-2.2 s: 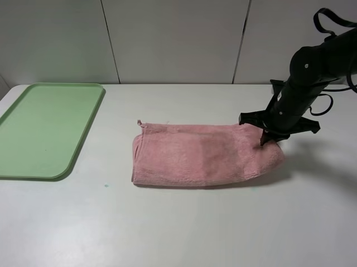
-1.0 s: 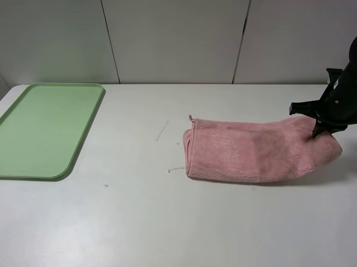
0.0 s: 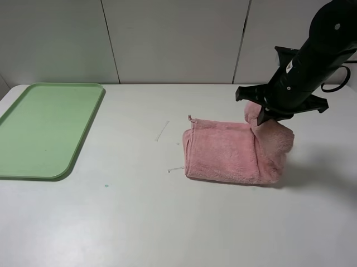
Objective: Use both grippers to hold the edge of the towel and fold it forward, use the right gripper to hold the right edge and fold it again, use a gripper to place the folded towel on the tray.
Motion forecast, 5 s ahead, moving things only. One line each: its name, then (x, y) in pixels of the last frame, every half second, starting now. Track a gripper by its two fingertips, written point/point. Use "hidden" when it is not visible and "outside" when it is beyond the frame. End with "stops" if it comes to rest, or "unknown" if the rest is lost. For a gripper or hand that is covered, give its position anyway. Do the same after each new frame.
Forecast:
pink towel: (238, 149) (228, 149) (226, 150) (224, 151) (222, 152) stops
right gripper: (258, 125)/(261, 125) (235, 127)/(239, 128) (224, 132)/(227, 133) (212, 138)/(215, 138) (202, 141)/(208, 140) (197, 137)/(217, 133) (193, 132)/(226, 126) (194, 127)/(230, 121) (204, 120)/(229, 118) (224, 116)/(241, 118) (286, 125)/(308, 132)

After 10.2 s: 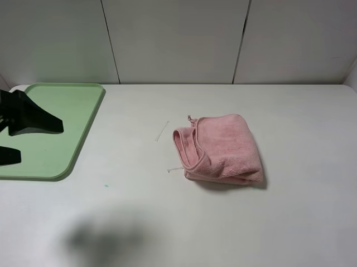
pink towel: (220, 150) (220, 150) (220, 150) (220, 150) (221, 150) (221, 150) (222, 150) (220, 150) (215, 150) (204, 148) (172, 136)
left gripper: (62, 128)/(21, 157) (111, 137)/(70, 162) (153, 133)/(112, 153) (187, 136)/(147, 151) (206, 142)/(169, 154) (217, 146)/(183, 155) (217, 148)/(186, 155) (201, 153)/(192, 155) (195, 153)/(189, 154) (185, 146)/(179, 147) (158, 128)/(152, 129)

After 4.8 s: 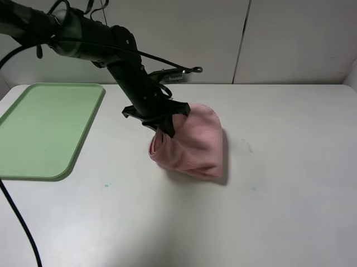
pink towel: (189, 142) (154, 130) (113, 112) (78, 110) (54, 114) (44, 127) (26, 136) (15, 137) (16, 138) (16, 142) (16, 144)
left gripper: (172, 136)/(166, 137) (142, 120)/(136, 121) (107, 100)/(101, 101) (69, 97)/(63, 99) (46, 104)/(39, 105) (34, 120)/(28, 122) (12, 131)/(8, 132) (0, 130)/(0, 133) (4, 128)/(0, 132) (11, 131)/(0, 135) outside

